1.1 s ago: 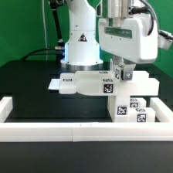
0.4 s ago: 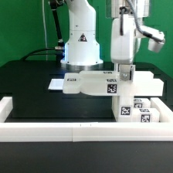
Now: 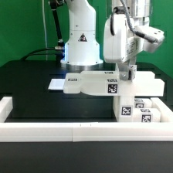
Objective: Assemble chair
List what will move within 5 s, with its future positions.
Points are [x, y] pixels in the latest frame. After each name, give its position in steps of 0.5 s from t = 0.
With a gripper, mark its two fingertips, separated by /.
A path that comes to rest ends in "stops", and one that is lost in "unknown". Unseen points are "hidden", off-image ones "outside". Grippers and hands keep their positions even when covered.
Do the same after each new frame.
gripper: [129, 76]/[126, 79] [129, 73]/[127, 80] [121, 73]/[136, 79] [115, 74]/[140, 78] [112, 74]/[142, 77] [112, 75]/[141, 77] [120, 75]/[132, 77] [121, 75]/[131, 78] [126, 75]/[131, 78] [130, 75]/[130, 78] [128, 75]/[124, 78]

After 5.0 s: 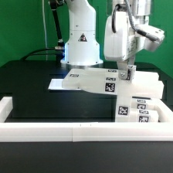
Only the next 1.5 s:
white chair assembly: [118, 90] [112, 92] [105, 94] [98, 95]
white chair nut: [127, 73] [114, 74] [100, 75] [87, 77]

